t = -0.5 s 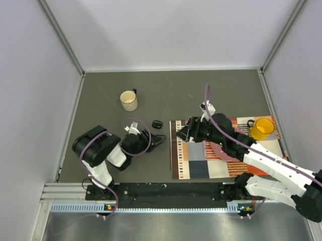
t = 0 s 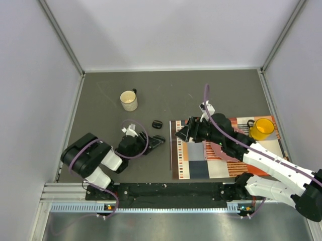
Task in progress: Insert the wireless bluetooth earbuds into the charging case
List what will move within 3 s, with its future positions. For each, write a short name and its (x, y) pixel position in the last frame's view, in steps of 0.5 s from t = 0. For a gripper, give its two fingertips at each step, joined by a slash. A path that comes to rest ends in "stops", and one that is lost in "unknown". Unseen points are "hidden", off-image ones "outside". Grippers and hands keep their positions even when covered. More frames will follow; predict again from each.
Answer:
robot's left gripper: (157, 144)/(161, 140) (150, 137)/(156, 136) (123, 131)/(139, 132) (126, 126)/(142, 130) (118, 123)/(133, 123) (107, 117)/(126, 115) (107, 118)/(125, 115)
robot's right gripper: (176, 133)/(186, 133) (180, 131)/(191, 130) (181, 126)/(197, 124) (187, 127)/(204, 122) (197, 118)/(212, 117) (208, 117)/(225, 118) (216, 118)/(234, 117)

